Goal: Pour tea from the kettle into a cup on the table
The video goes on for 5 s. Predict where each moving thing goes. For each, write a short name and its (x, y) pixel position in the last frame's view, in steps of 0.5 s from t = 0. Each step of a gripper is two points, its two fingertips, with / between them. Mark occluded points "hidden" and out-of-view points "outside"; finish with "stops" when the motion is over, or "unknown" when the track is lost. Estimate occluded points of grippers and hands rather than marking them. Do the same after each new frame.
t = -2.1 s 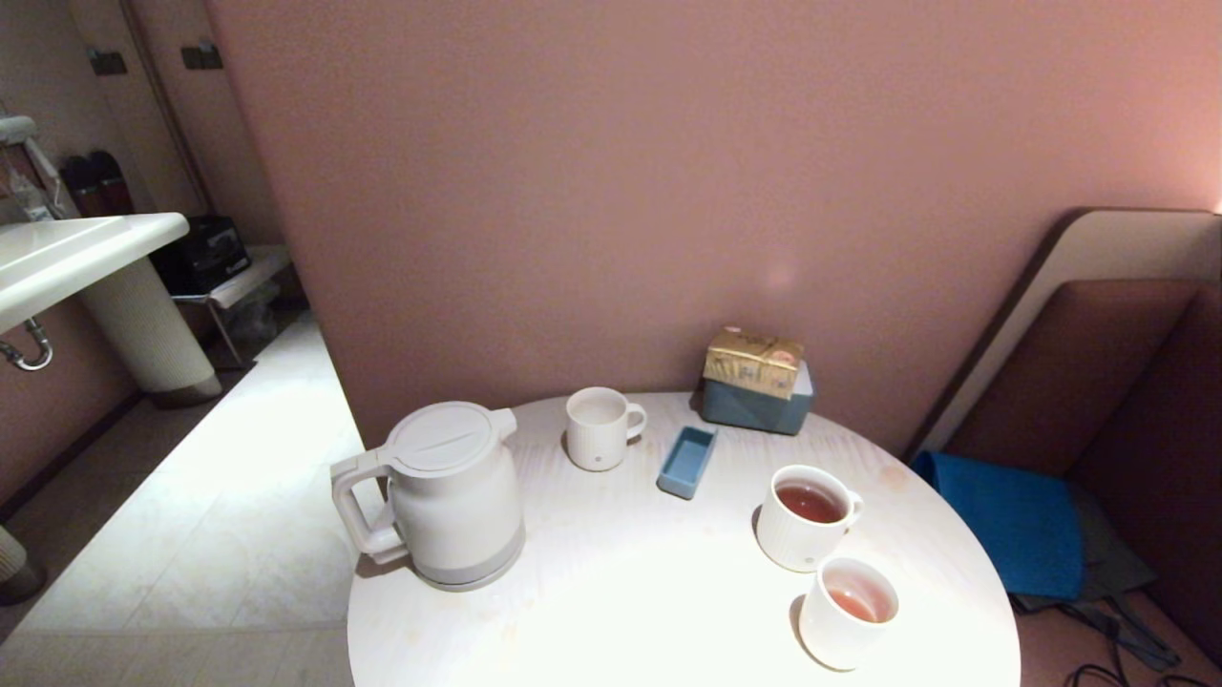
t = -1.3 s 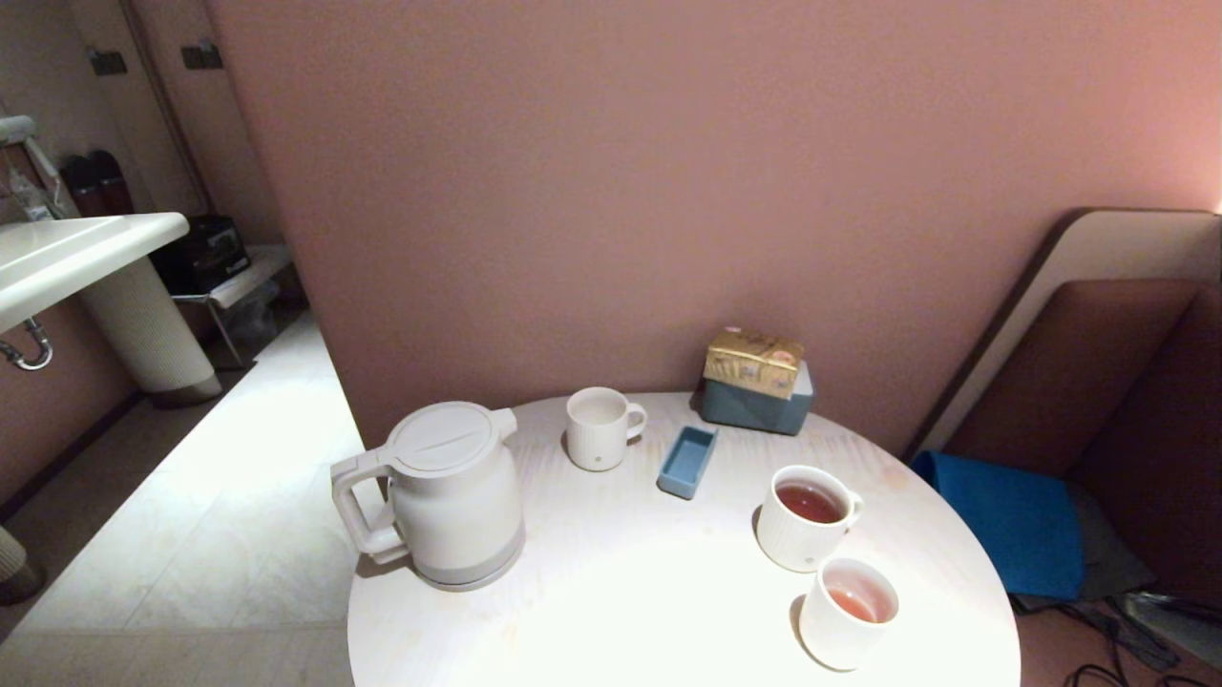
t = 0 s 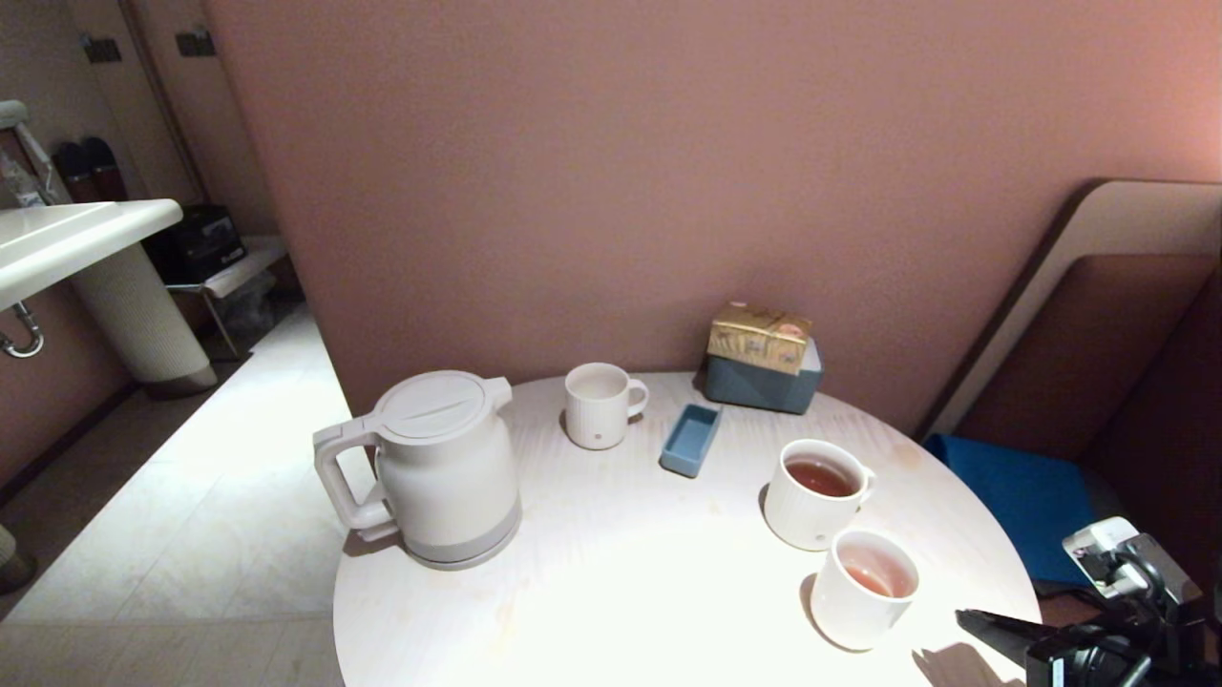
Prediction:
black robot gripper: (955, 616)/(966, 611) (945, 654)/(959, 646) (906, 643)/(942, 624) (862, 641)/(915, 608) (829, 619)/(893, 580) (818, 606)/(886, 568) (813, 600)/(883, 564) (808, 594)/(880, 559) (813, 605)/(882, 569) (810, 621)/(880, 585) (806, 597)/(880, 566)

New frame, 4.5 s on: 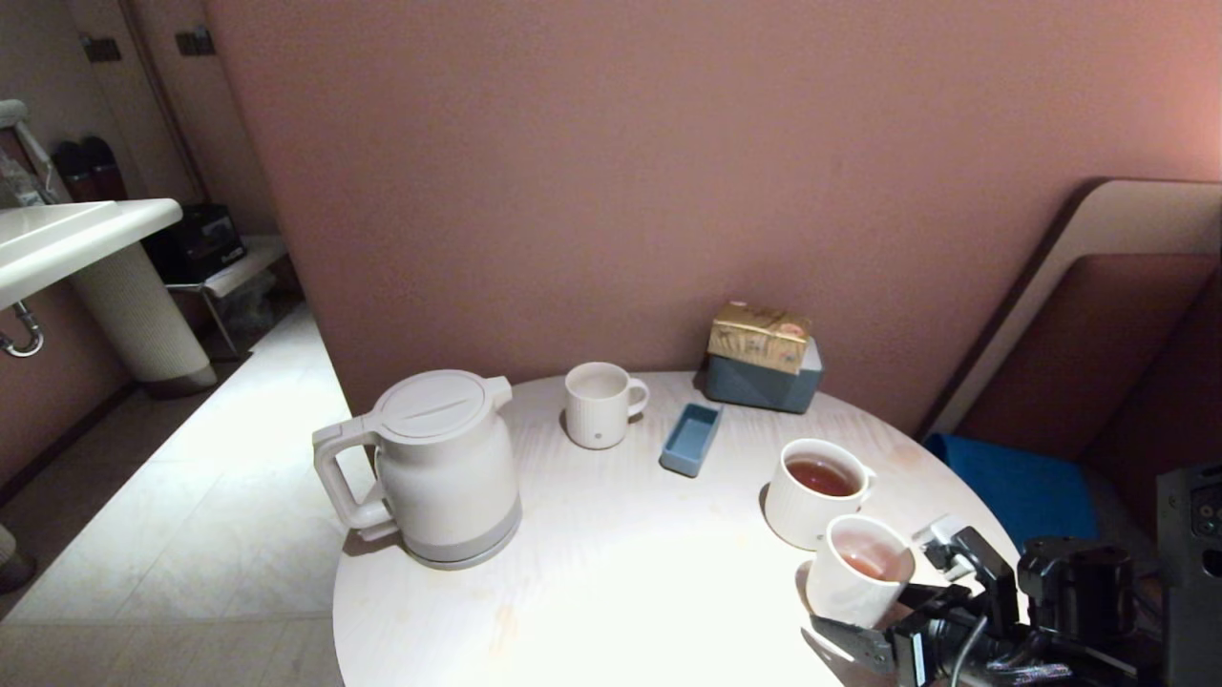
white tea cup: (857, 574) (858, 574) (861, 571) (864, 569) (886, 558) (951, 528) (980, 438) (973, 389) (937, 395) (909, 393) (894, 392)
black robot gripper: (810, 622)/(880, 586) (807, 596)/(880, 566) (809, 582)/(880, 561) (810, 580)/(883, 558) (829, 569)/(906, 548) (890, 538)/(966, 519) (921, 455)/(993, 433) (918, 410)/(985, 388) (889, 419)/(947, 390) (871, 423)/(920, 387) (867, 422)/(905, 381)

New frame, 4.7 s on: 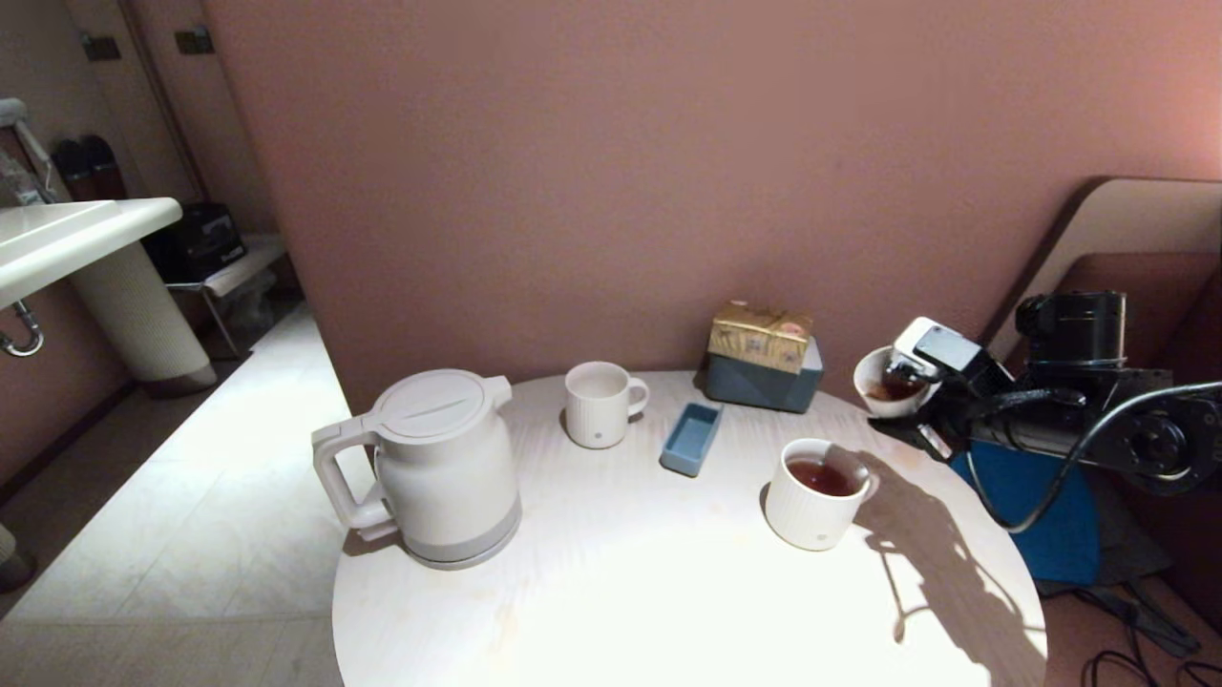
white tea cup: (899, 391) (889, 394) (882, 401) (883, 407) (884, 413) (884, 415) (885, 418) (886, 421) (879, 422) stops
black robot gripper: (867, 422)/(911, 384) (866, 422)/(901, 380) (857, 433)/(890, 384) (860, 442)/(890, 388) (864, 451)/(889, 391) (868, 455)/(886, 390) (873, 458)/(885, 389) (876, 461)/(887, 387) (876, 463)/(882, 384) stops

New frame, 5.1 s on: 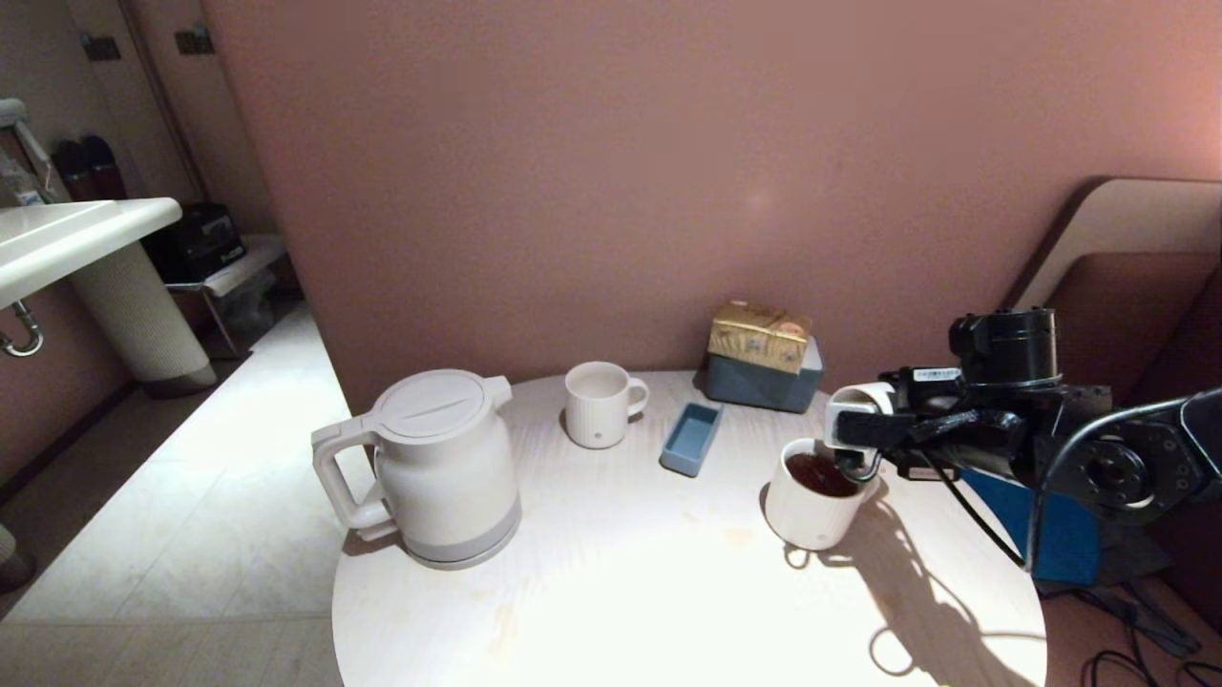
white tea cup: (873, 424) (867, 422) (862, 418) (856, 414) (849, 409) (860, 418) (874, 428) (892, 444) (917, 520) (937, 593) (894, 593)
black robot gripper: (874, 464)/(876, 380) (873, 462)/(871, 378) (871, 458)/(866, 374) (869, 453)/(858, 370) (867, 446)/(851, 364) (854, 451)/(867, 385) (840, 458)/(887, 411) (834, 471)/(912, 438) (855, 541)/(939, 514) (870, 609)/(962, 588) (835, 611)/(922, 588)

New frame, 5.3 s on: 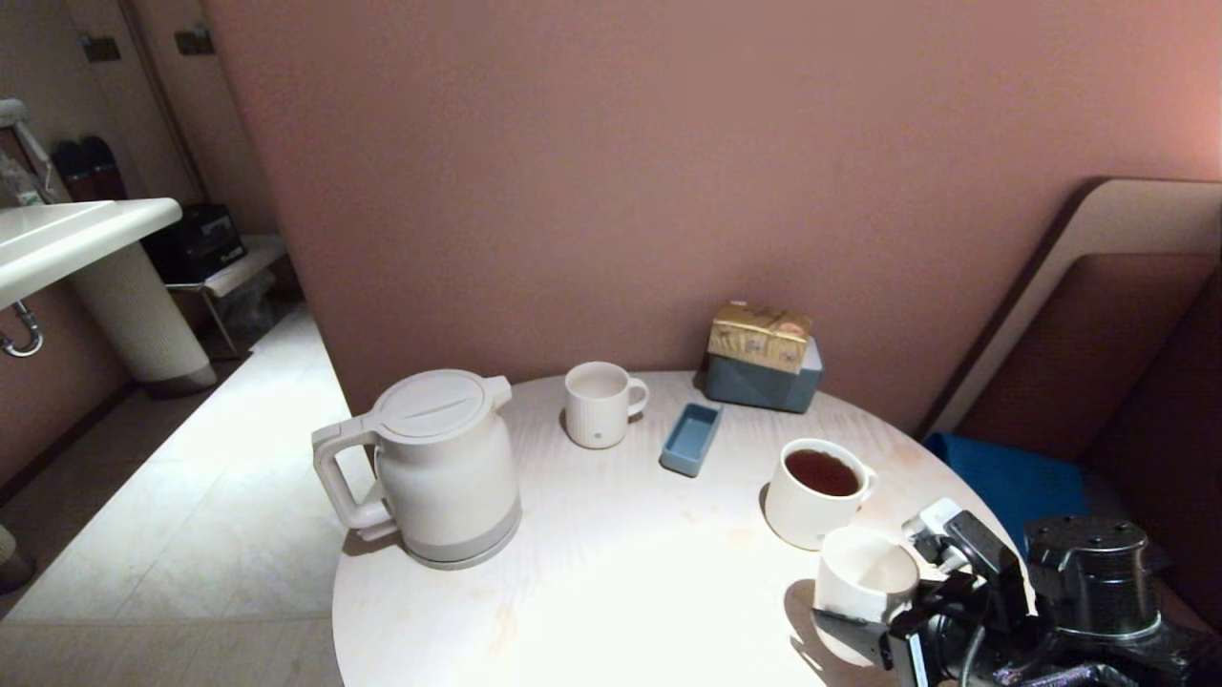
white tea cup: (865, 593) (851, 589) stops
black robot gripper: (812, 613)/(895, 588) (801, 606)/(881, 581) (792, 592)/(871, 569) stops

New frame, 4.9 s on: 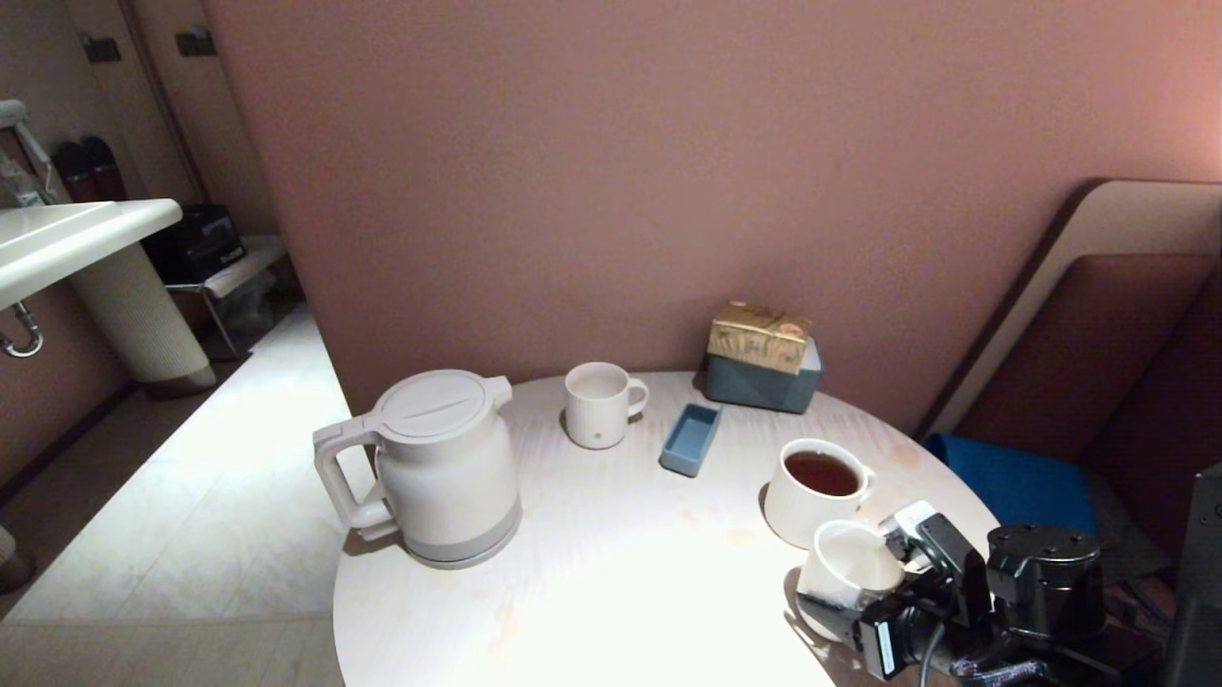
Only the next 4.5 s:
black robot gripper: (796, 597)/(876, 574) (796, 597)/(876, 574) (796, 597)/(876, 574) (795, 598)/(877, 573) (791, 601)/(881, 568) (802, 618)/(889, 578) (843, 634)/(922, 587) (966, 649)/(1062, 597) outside outside

